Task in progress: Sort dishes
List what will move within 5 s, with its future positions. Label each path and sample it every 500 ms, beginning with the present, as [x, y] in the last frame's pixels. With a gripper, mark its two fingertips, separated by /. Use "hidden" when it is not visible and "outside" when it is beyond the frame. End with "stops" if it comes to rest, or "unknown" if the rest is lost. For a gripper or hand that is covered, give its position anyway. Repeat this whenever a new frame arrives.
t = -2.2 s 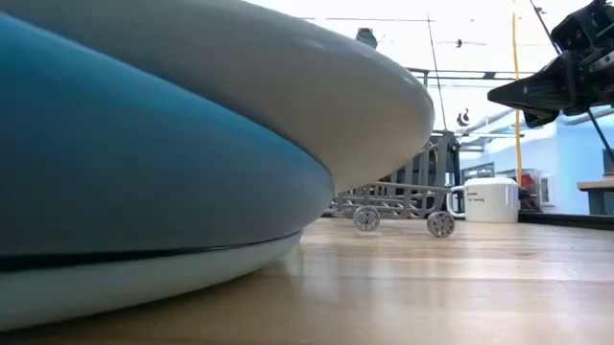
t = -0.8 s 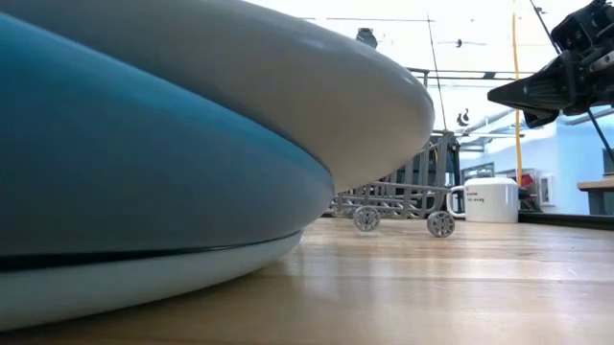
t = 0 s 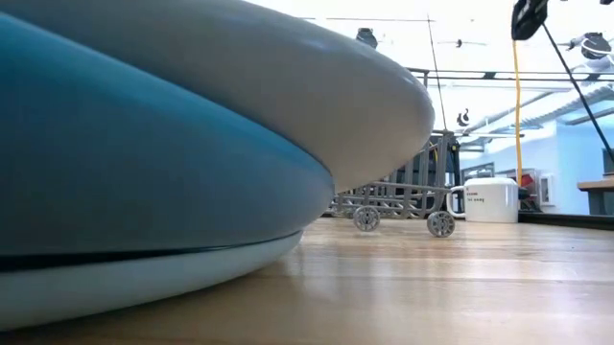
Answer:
light gray plate: [178, 101] [178, 101] [178, 101] [178, 101] [178, 101] [215, 88] [307, 58] [321, 34] [312, 0] [316, 0] [324, 3]
blue plate: [120, 161] [120, 161] [120, 161] [120, 161] [120, 161] [131, 157] [158, 149] [158, 142] stops
pale green plate: [110, 254] [110, 254] [110, 254] [110, 254] [110, 254] [116, 258] [129, 268] stops
robot's left gripper: [132, 23]/[132, 23] outside outside outside outside outside outside outside outside outside outside
robot's right gripper: outside outside outside [342, 49]/[376, 103] [350, 150]/[393, 181] [342, 175]/[361, 187] [346, 180]/[347, 180] [327, 118]/[327, 118] outside outside outside

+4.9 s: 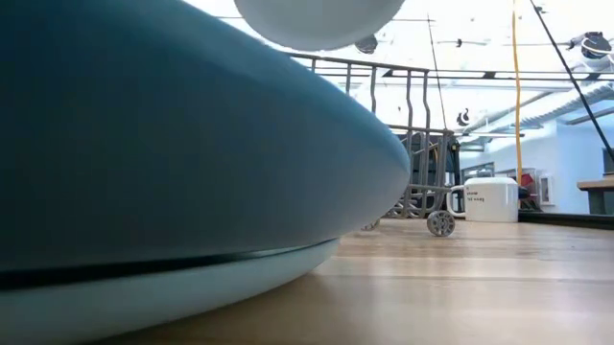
light gray plate: [319, 0] [342, 17] [332, 35] [335, 83] [329, 98] [317, 116] [316, 119] [316, 121] [313, 137] stops
robot's right gripper: outside outside outside [356, 30]/[356, 30] [337, 47]/[337, 47] [324, 69]/[324, 69] [325, 62]/[325, 62] [325, 67]/[325, 67] [322, 85]/[322, 85] [319, 87]/[320, 85] [316, 89]/[318, 79]

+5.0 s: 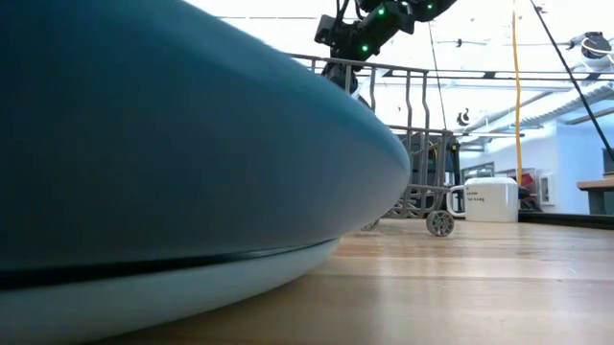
robot's right gripper: [316, 89]/[318, 79] [312, 70]/[315, 55] [311, 57]/[315, 43] [307, 9]/[314, 3] outside outside outside/[267, 0] [261, 35]/[255, 64] outside/[309, 48] [329, 115]/[351, 172] [320, 179]/[354, 209]

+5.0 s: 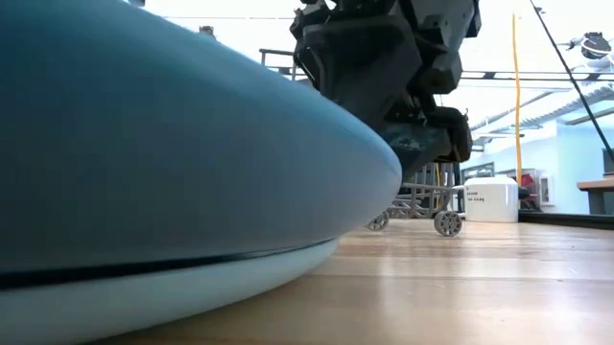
blue plate: [153, 149] [153, 149] [150, 242] [153, 227] [160, 168] [159, 170] [153, 264] [153, 264] [153, 264] [168, 265] [160, 213]
pale green plate: [129, 268] [129, 268] [153, 292] [170, 289] [172, 245] [163, 236] [163, 295] [163, 295] [163, 295] [178, 300] [169, 281]
robot's right gripper: [320, 179]/[354, 209] [318, 211]/[355, 237] [324, 255]/[339, 262] [304, 213]/[307, 215] [303, 179]/[307, 182] [287, 167]/[303, 179] [260, 178]/[276, 186] [259, 203]/[276, 212] [259, 218]/[274, 223] [258, 225]/[260, 225] [237, 189]/[238, 189]

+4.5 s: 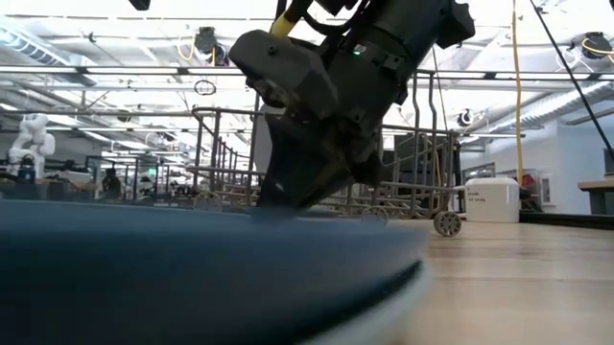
blue plate: [168, 265] [160, 213] [159, 161] [185, 143] [200, 234] [206, 270] [209, 271] [211, 271] [191, 242] [158, 193] [125, 144]
pale green plate: [178, 300] [169, 281] [169, 261] [194, 251] [203, 286] [206, 300] [206, 300] [203, 300] [201, 297] [201, 292] [201, 287]
gray wheeled dish rack: [325, 148] [315, 149] [307, 149] [306, 149] [305, 149] stops
robot's right gripper: [258, 225]/[260, 225] [237, 189]/[238, 189] [227, 142]/[227, 142] [247, 134]/[252, 135] [189, 104]/[210, 120] [203, 195]/[218, 193] [214, 209]/[225, 206] [218, 213]/[219, 212] [214, 184]/[214, 184] [198, 115]/[198, 115] [196, 27]/[196, 27]

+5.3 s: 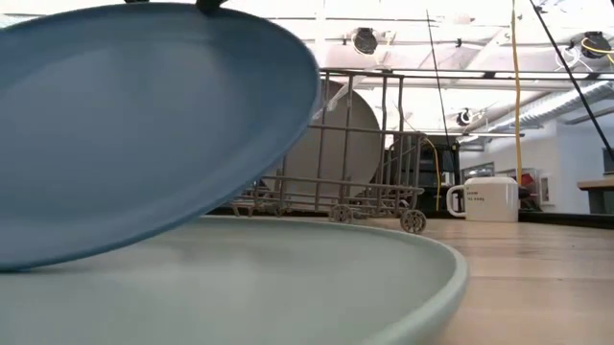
blue plate: [129, 132] [146, 125] [213, 96] [194, 220] [192, 267] [192, 267] [192, 267] [192, 267] [188, 266] [225, 275] [231, 266]
pale green plate: [201, 287] [201, 287] [199, 287] [199, 287] [199, 287] [199, 287] [199, 287] [199, 287] [191, 289] [226, 303] [235, 307]
robot's right gripper: [206, 2]/[206, 2] outside outside outside [248, 19]/[255, 26] [253, 180]/[274, 173] [240, 186]/[254, 180] [225, 195]/[237, 192] [225, 225]/[233, 220] [225, 219]/[225, 219] [225, 183]/[225, 183]

